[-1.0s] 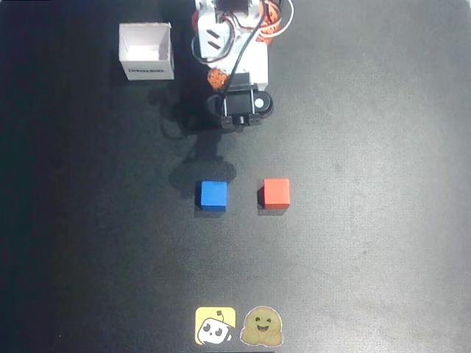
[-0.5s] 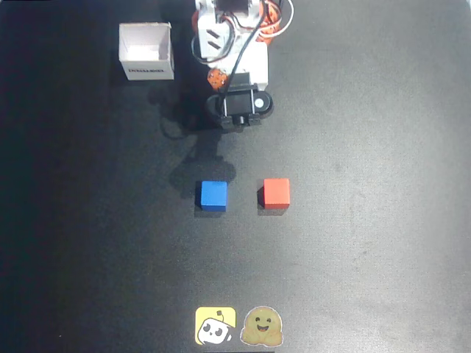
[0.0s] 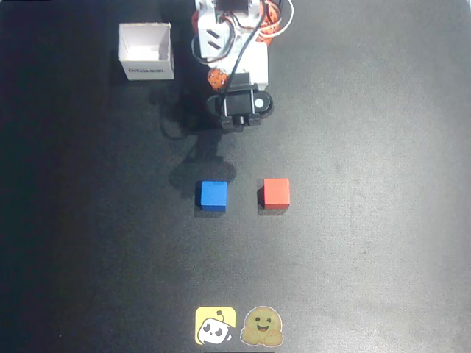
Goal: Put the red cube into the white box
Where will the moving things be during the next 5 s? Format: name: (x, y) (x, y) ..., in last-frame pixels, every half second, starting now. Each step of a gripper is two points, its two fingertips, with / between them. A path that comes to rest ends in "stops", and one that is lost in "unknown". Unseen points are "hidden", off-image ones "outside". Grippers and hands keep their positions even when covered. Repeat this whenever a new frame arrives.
red cube: (277, 193) (277, 193) (277, 193) (277, 193) (277, 193) (277, 193) (277, 193) (272, 188) (247, 161) (218, 128) (174, 72)
orange and white gripper: (235, 124)/(241, 124) (235, 124)/(241, 124) (235, 123)/(242, 123) (246, 134)/(253, 133) (261, 172)/(275, 170) (258, 197)/(292, 195) (238, 200)/(293, 198) (244, 201)/(286, 196) (227, 167)/(261, 170) (206, 128)/(229, 139) (166, 67)/(175, 85)

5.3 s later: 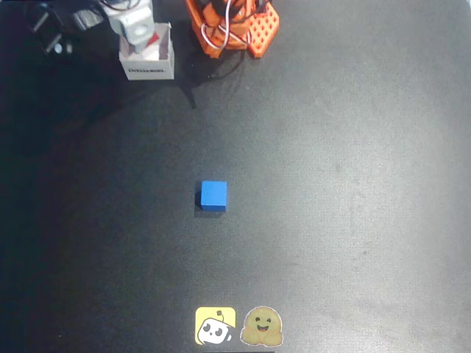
red cube: (145, 35) (140, 52) hidden hidden (140, 55) stops
orange and white gripper: (139, 26)/(139, 50) (132, 20)/(136, 51) (159, 113)/(183, 120) (202, 132)/(219, 134) (238, 137)/(244, 138) (238, 145)/(244, 145) (236, 133)/(242, 133) (235, 124)/(241, 124) stops

